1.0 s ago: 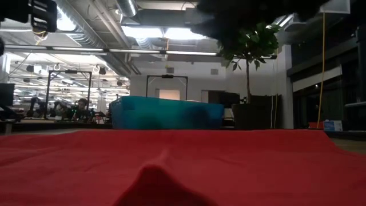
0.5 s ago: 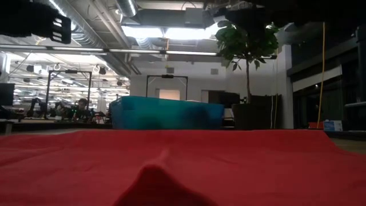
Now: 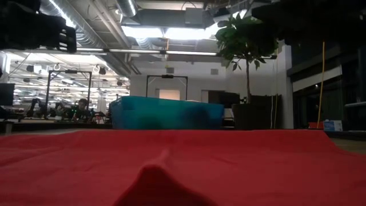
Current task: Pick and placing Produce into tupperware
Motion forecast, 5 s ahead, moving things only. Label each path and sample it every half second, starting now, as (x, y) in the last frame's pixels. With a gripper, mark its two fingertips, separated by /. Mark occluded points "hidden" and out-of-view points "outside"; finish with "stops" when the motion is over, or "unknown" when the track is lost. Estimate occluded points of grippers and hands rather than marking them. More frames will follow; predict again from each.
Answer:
robot's left gripper: (63, 22)/(63, 22) (80, 37)/(78, 37) (85, 39)/(81, 37) (86, 39)/(80, 37) (87, 39)/(79, 37) (87, 39)/(79, 37) (86, 39)/(80, 37) stops
robot's right gripper: (254, 20)/(239, 34) (273, 49)/(257, 59) (284, 55)/(268, 63) (301, 39)/(283, 46) (326, 4)/(301, 17) (325, 21)/(299, 32) (335, 34)/(307, 43) (335, 38)/(307, 47) stops

